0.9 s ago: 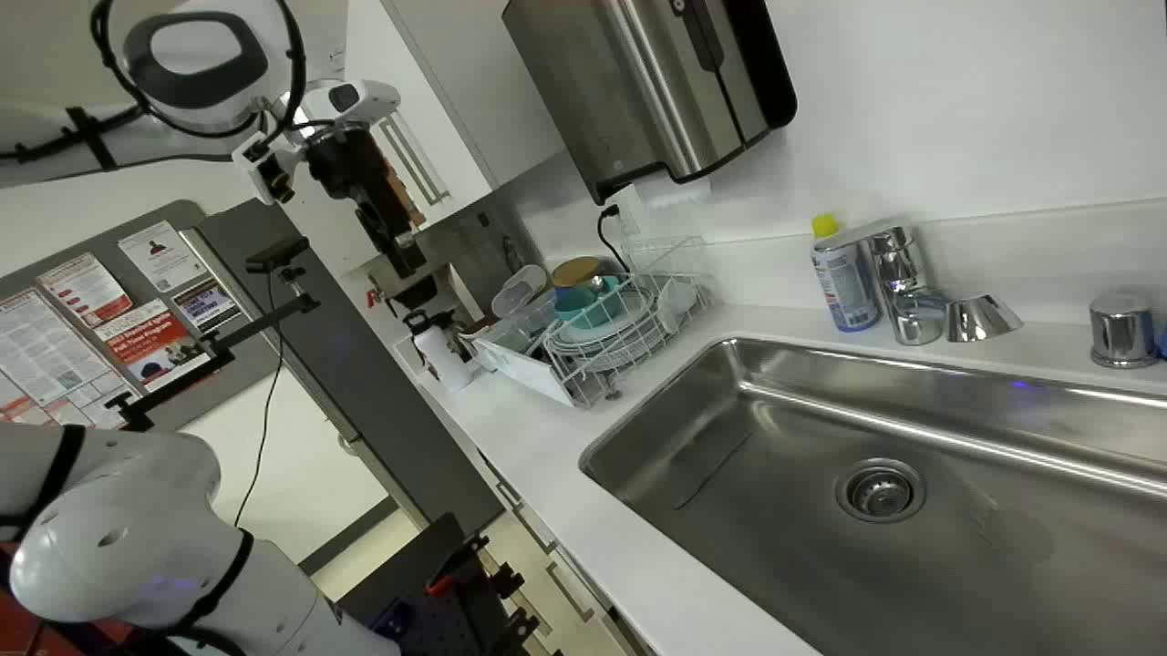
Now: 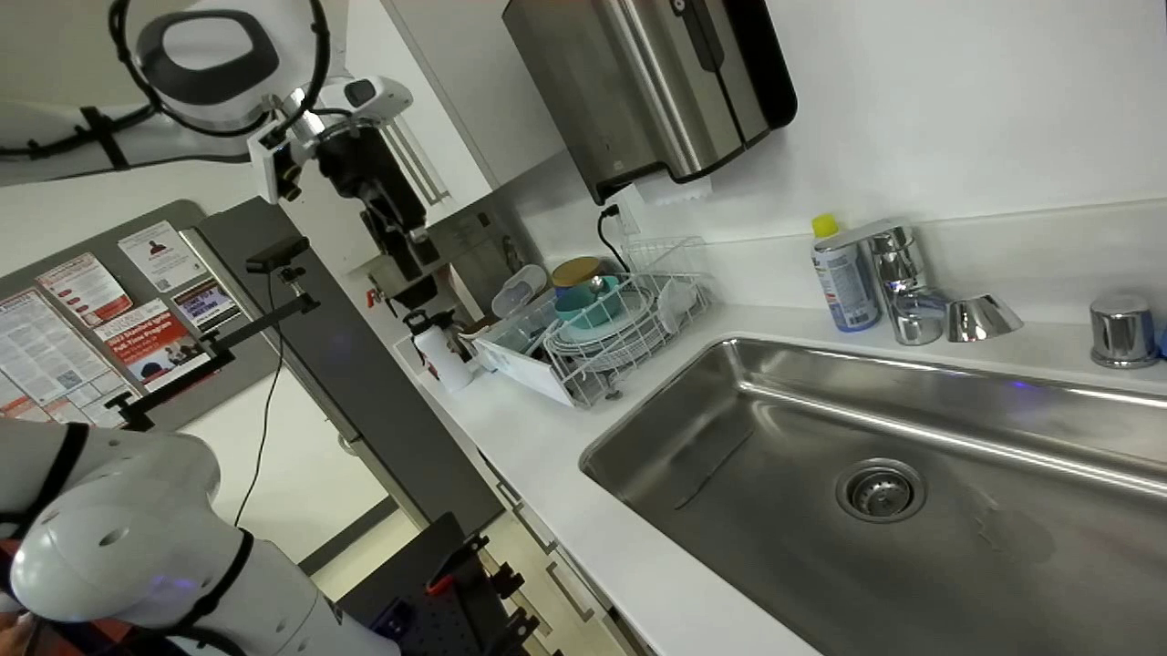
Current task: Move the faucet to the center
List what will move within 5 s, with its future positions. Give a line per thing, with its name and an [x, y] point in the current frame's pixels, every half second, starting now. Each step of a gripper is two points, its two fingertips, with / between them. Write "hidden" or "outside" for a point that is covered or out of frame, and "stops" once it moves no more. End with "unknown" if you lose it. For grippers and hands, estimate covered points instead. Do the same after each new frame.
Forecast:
gripper: [436, 260]/[418, 276] [533, 233]/[488, 266] [587, 221]/[534, 257] [637, 210]/[582, 252] [769, 214]/[701, 263] [808, 225]/[738, 269] [842, 224]/[766, 270] [915, 246]/[828, 290] [944, 251]/[859, 294] [974, 271]/[887, 314] [1000, 286]/[921, 324]

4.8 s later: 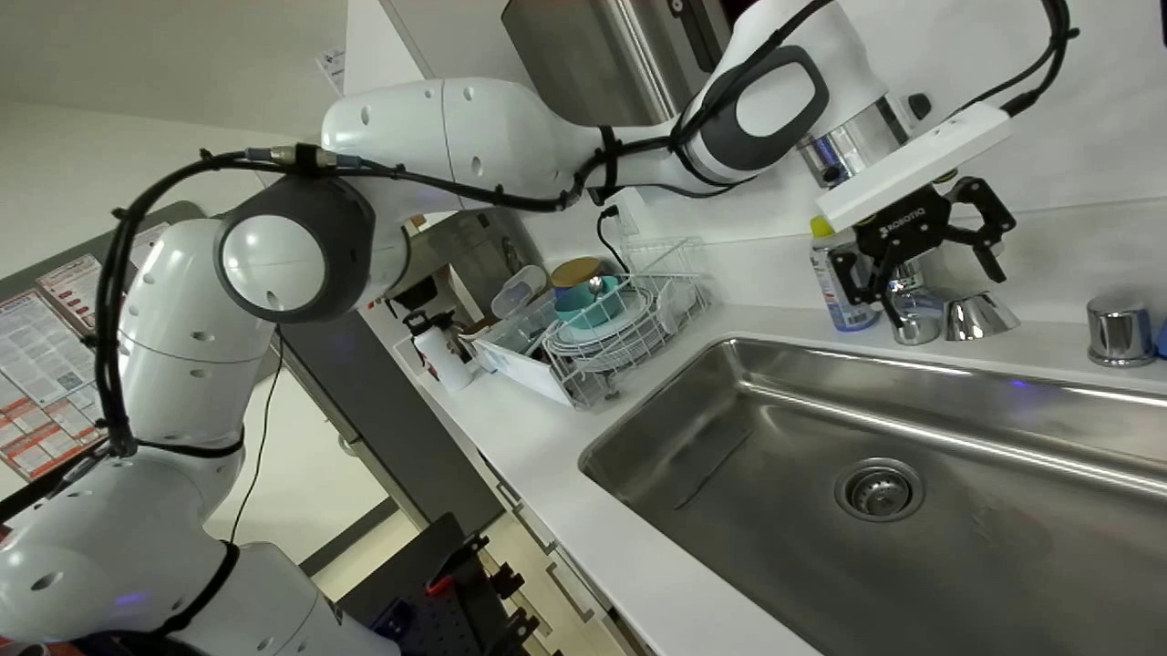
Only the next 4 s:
chrome faucet spout: [959, 317] [954, 317] [934, 319] [904, 323] [879, 324] [861, 324] [847, 322] [837, 320] [828, 319]
gripper: [996, 277]/[906, 320] [991, 298]/[942, 321] [964, 303]/[921, 320] [922, 314]/[880, 326] [882, 320]/[844, 330] [859, 322]/[823, 329] [828, 323]/[797, 327] [803, 318]/[769, 320] [760, 270]/[706, 276]

